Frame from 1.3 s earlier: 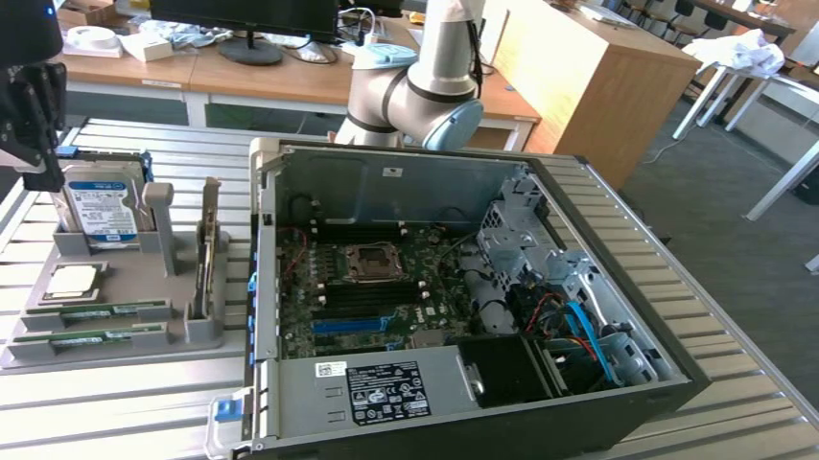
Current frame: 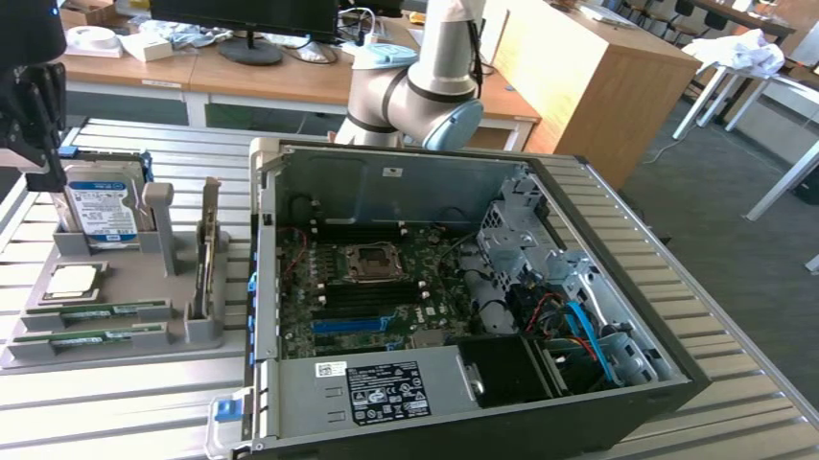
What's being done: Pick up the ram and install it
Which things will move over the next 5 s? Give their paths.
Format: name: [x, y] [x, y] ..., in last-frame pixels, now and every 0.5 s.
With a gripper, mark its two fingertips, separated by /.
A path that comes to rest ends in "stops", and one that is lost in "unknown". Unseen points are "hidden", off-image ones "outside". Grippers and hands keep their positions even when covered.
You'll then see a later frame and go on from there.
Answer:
gripper: [52, 187]/[52, 188] [53, 188]/[53, 188] [53, 188]/[53, 188] [53, 188]/[53, 188] [54, 187]/[53, 187] [55, 185]/[55, 185] [58, 178]/[55, 186] [60, 174]/[56, 184] [63, 168]/[56, 184] [64, 165]/[58, 181] [65, 162]/[59, 178]

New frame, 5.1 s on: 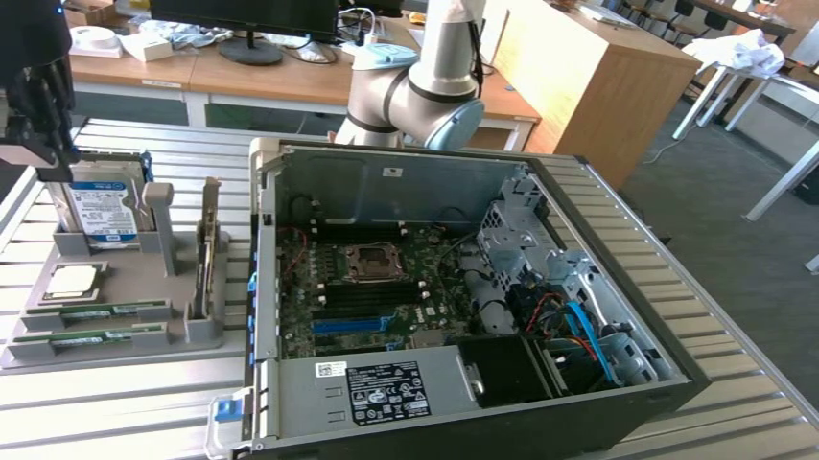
gripper: [65, 161]/[60, 178] [67, 158]/[61, 174] [68, 154]/[63, 171] [69, 151]/[64, 168] [70, 148]/[65, 165] [71, 145]/[66, 162] [72, 142]/[67, 159] [70, 145]/[66, 162] stops

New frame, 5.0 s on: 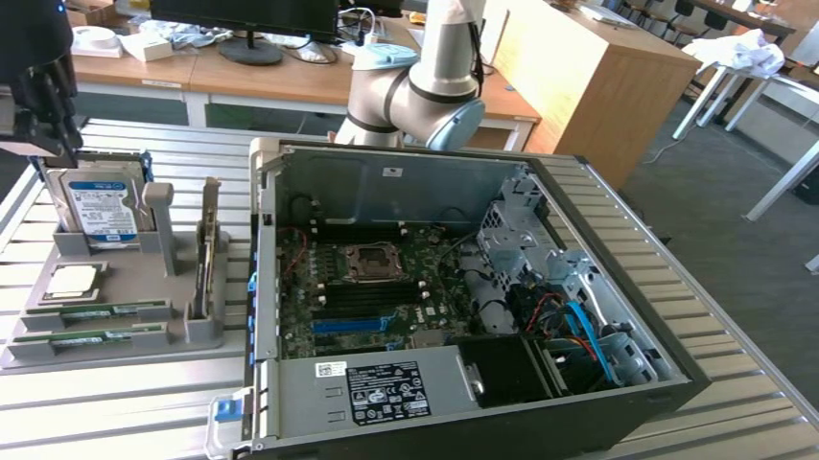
gripper: [68, 148]/[63, 165] [63, 155]/[58, 172] [58, 162]/[52, 179] [54, 168]/[47, 184] [54, 168]/[47, 184] [54, 168]/[47, 184] [53, 169]/[46, 185] [50, 174]/[42, 191] [46, 178]/[39, 195] [43, 182]/[36, 200] [40, 187]/[32, 205]

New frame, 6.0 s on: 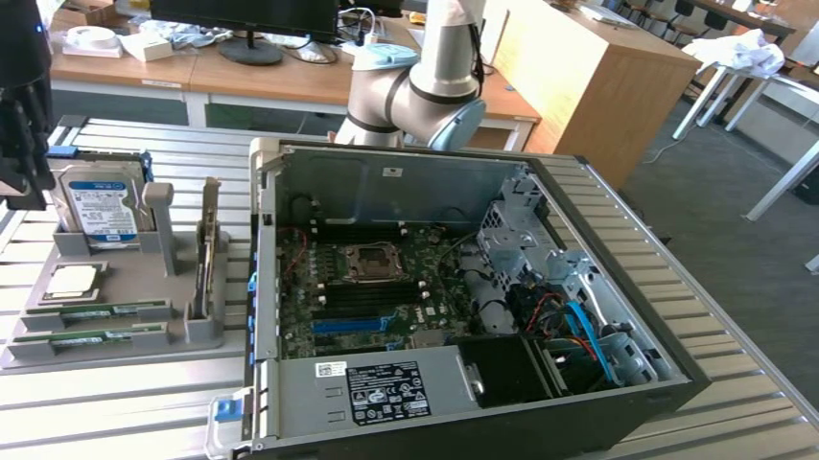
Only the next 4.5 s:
gripper: [40, 189]/[32, 207] [43, 195]/[35, 213] [46, 203]/[38, 221] [49, 210]/[41, 228] [51, 216]/[44, 234] [54, 223]/[48, 241] [57, 229]/[50, 247] [59, 234]/[52, 252] [61, 238]/[54, 256] [62, 242]/[56, 260]

